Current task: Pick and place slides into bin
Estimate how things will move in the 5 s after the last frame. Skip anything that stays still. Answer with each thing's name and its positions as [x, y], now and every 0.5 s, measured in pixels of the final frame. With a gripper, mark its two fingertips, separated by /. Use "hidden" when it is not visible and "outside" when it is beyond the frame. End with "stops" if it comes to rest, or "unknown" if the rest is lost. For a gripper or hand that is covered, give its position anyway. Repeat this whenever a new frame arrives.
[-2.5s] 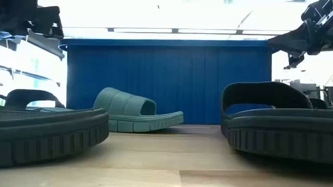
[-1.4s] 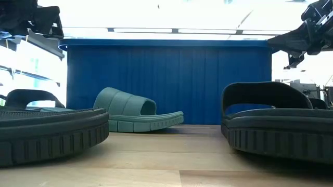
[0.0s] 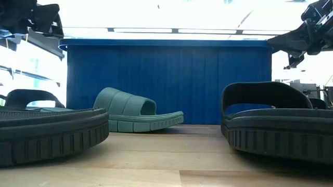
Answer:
black slide sandal: [307, 111] [307, 111] [307, 111] [307, 111] [307, 111] [307, 111] [307, 111] [307, 111] [307, 110] [308, 109] [311, 99]
left gripper: [56, 35]/[62, 35] outside [26, 32]/[54, 37] [46, 28]/[70, 35] [62, 24]/[82, 31] [81, 31]/[86, 32] [83, 32]/[87, 33] [85, 33]/[88, 34] [86, 34]/[88, 34] stops
right gripper: [267, 42]/[267, 40] [278, 30]/[278, 28] outside outside outside [314, 107]/[307, 101] [314, 107]/[302, 101] [313, 107]/[297, 102] [312, 107]/[293, 102] [307, 107]/[297, 103] [309, 101]/[303, 98]

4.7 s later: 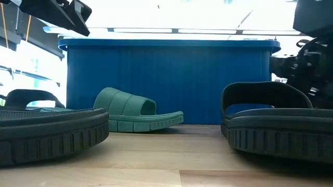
black slide sandal: [308, 109] [313, 93] [275, 47] hidden hidden [180, 42] hidden hidden hidden hidden hidden
left gripper: [86, 36]/[88, 36] [86, 36]/[88, 36] [86, 36]/[88, 36] [86, 36]/[88, 36] [90, 29]/[93, 29] [95, 22]/[98, 20] [93, 24]/[96, 22] [87, 30]/[93, 30] [75, 45]/[88, 49] [63, 60]/[83, 68] [67, 62]/[87, 71]
right gripper: [305, 106]/[299, 103] [311, 99]/[305, 96] [284, 29]/[278, 26] outside outside [192, 42]/[189, 40] [206, 71]/[201, 68] [212, 70]/[204, 68] [227, 44]/[221, 41] [242, 17]/[237, 15] [253, 58]/[240, 55]

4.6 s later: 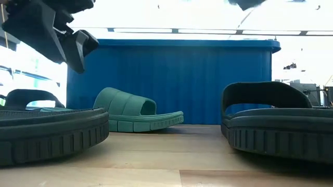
black slide sandal: [280, 123] [280, 123] [278, 121] hidden hidden hidden [207, 25] hidden hidden hidden hidden
left gripper: [60, 64]/[82, 73] [69, 61]/[89, 70] [70, 61]/[89, 69] [70, 61]/[89, 69] [70, 61]/[90, 69] [70, 61]/[90, 69] [72, 60]/[91, 69] [72, 61]/[91, 69] [72, 61]/[91, 69] [70, 61]/[90, 69] [43, 65]/[67, 76]
right gripper: [246, 10]/[241, 8] [255, 75]/[239, 72] [254, 97]/[246, 92] outside outside outside [206, 16]/[202, 14] [212, 63]/[208, 61] [215, 76]/[207, 73] [217, 75]/[208, 73] [206, 44]/[200, 42]

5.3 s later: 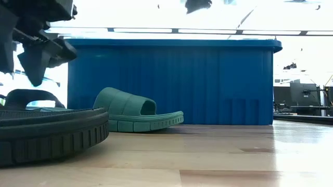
green slide sandal: [117, 113] [117, 113] [126, 113] [127, 113] [128, 112] [130, 112] [134, 112] [163, 87] [173, 16] hidden hidden
left gripper: [7, 73]/[36, 86] [83, 79]/[89, 79] [111, 111]/[116, 109] [107, 111]/[112, 108] [103, 111]/[108, 108] [110, 110]/[115, 107] [134, 108]/[139, 105] [166, 72]/[171, 69] outside outside outside
right gripper: [190, 13]/[186, 13] [193, 2]/[189, 2] outside outside outside outside outside outside outside outside outside

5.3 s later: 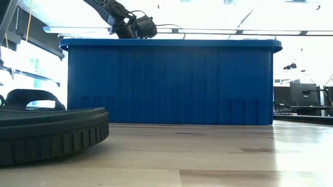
green slide sandal: hidden hidden hidden hidden hidden hidden hidden [239, 1] hidden hidden [148, 35]
left gripper: [142, 65]/[146, 63] [145, 60]/[153, 58] [176, 28]/[180, 27] [190, 3]/[194, 2] outside outside outside outside outside outside outside

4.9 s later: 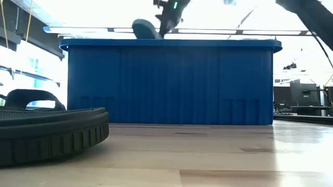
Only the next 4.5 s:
left gripper: outside outside outside [55, 12]/[59, 11] [22, 49]/[31, 50] [9, 84]/[20, 80] [17, 93]/[25, 86] [18, 94]/[23, 91] [10, 91]/[18, 90] [1, 89]/[14, 89]
right gripper: [162, 38]/[159, 36] [157, 74]/[152, 71] [159, 70]/[153, 68] [168, 48]/[163, 46] [182, 40]/[179, 38] [195, 44]/[192, 42] [200, 45]/[197, 43] stops

